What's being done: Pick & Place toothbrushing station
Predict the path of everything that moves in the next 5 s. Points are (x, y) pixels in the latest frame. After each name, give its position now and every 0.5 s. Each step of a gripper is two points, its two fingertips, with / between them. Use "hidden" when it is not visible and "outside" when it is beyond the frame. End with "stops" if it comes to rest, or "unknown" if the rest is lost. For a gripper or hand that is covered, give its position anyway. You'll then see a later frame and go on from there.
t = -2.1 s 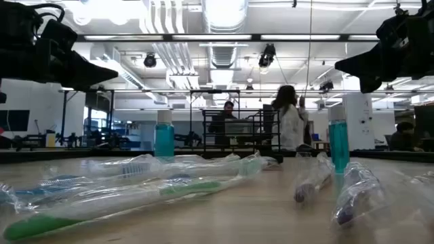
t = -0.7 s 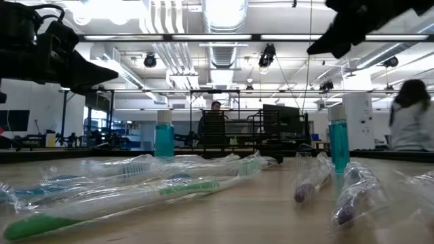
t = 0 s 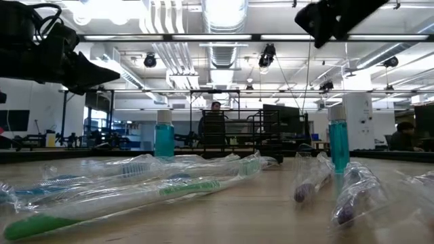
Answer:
blue mouthwash bottle: (338, 139) (338, 139) (338, 139) (338, 139) (338, 139) (338, 130) (333, 84) (329, 39) (326, 5) (330, 15) (305, 11)
robot's right gripper: (338, 41)/(319, 50) (356, 78)/(328, 85) (355, 95)/(328, 100) (347, 104)/(323, 108) (347, 111)/(325, 114) (343, 114)/(329, 116) (326, 76)/(316, 78) outside outside/(339, 3) (346, 7)/(340, 14) (316, 4)/(313, 10)

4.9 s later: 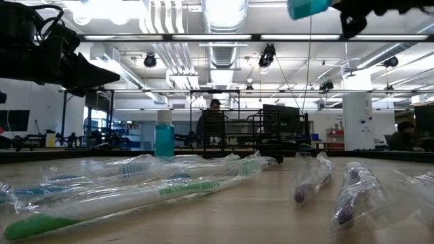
blue mouthwash bottle: (313, 3) (271, 42) (245, 68) (241, 79) (237, 89) (235, 104) (233, 120) (233, 130) (233, 135) stops
robot's right gripper: outside/(323, 2) (274, 26)/(273, 29) (244, 51)/(243, 53) (239, 55)/(238, 58) (238, 72)/(238, 74) (235, 80)/(235, 82) (232, 99)/(232, 101) (230, 115)/(230, 115) (232, 118)/(232, 118) (232, 113)/(232, 114) (230, 91)/(230, 94)

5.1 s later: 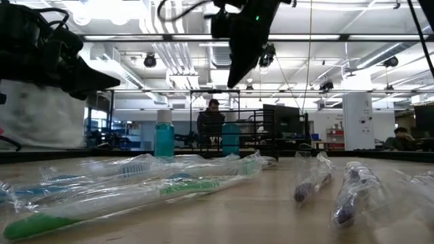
robot's right gripper: (231, 80)/(230, 84) (267, 64)/(265, 69) (268, 92)/(265, 95) (265, 113)/(261, 114) (264, 116)/(261, 116) (264, 116)/(263, 116) (266, 117)/(266, 117) (267, 117)/(266, 117) (268, 115)/(265, 116) (262, 85)/(258, 88) outside

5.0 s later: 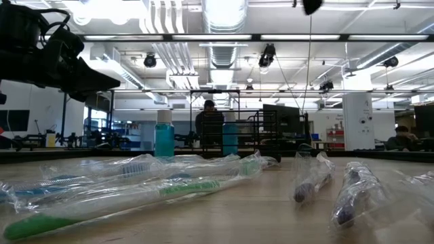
blue mouthwash bottle: (164, 137) (164, 137) (164, 137) (164, 137) (164, 137) (164, 137) (164, 137) (164, 137) (165, 137) (169, 128) (142, 78)
robot's left gripper: (116, 90)/(116, 90) (117, 89)/(117, 89) (133, 60)/(133, 59) (164, 61)/(163, 58) (180, 81)/(168, 75) (177, 104)/(161, 100) (175, 115)/(159, 113) (176, 117)/(161, 115) (175, 116)/(167, 116) (178, 102)/(171, 101) (144, 54)/(136, 50)
robot's right gripper: outside outside (346, 7)/(346, 7) (342, 25)/(342, 25) (342, 25)/(342, 25) (341, 29)/(341, 29) (341, 29)/(341, 29) (340, 31)/(340, 31) stops

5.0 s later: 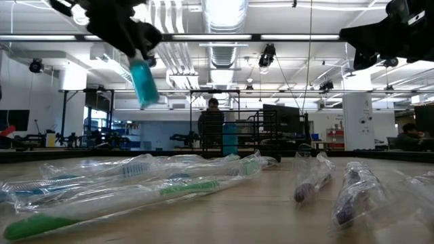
blue mouthwash bottle: (142, 78) (161, 63) (179, 47) (216, 47) (241, 74) (243, 89) (243, 103) (245, 118) (245, 127) (246, 134) (246, 135)
robot's left gripper: (144, 54)/(136, 50) (109, 54)/(102, 49) (151, 18)/(149, 12) (210, 34)/(210, 30) (236, 62)/(236, 60) (237, 73)/(238, 71) (239, 86)/(240, 85) (242, 99)/(242, 98) (243, 111)/(243, 111) (244, 118)/(244, 118) (244, 118)/(244, 118)

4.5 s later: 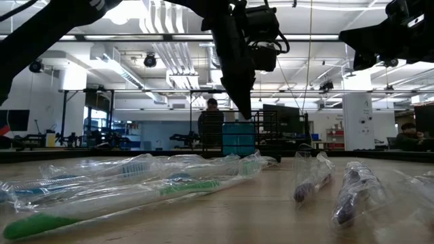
robot's left gripper: (244, 118)/(244, 118) (244, 118)/(244, 118) (244, 117)/(244, 117) (244, 109)/(244, 109) (243, 97)/(242, 96) (211, 16)/(211, 13) outside (135, 2)/(135, 2) (119, 46)/(119, 45) (118, 67)/(118, 67) (118, 68)/(118, 67)
robot's right gripper: (339, 35)/(339, 35) (339, 35)/(339, 35) (339, 35)/(339, 35) (339, 35)/(339, 35) (339, 35)/(339, 36) (339, 36)/(339, 36) (339, 36)/(339, 36) (338, 36)/(338, 37) (334, 42)/(334, 42) stops

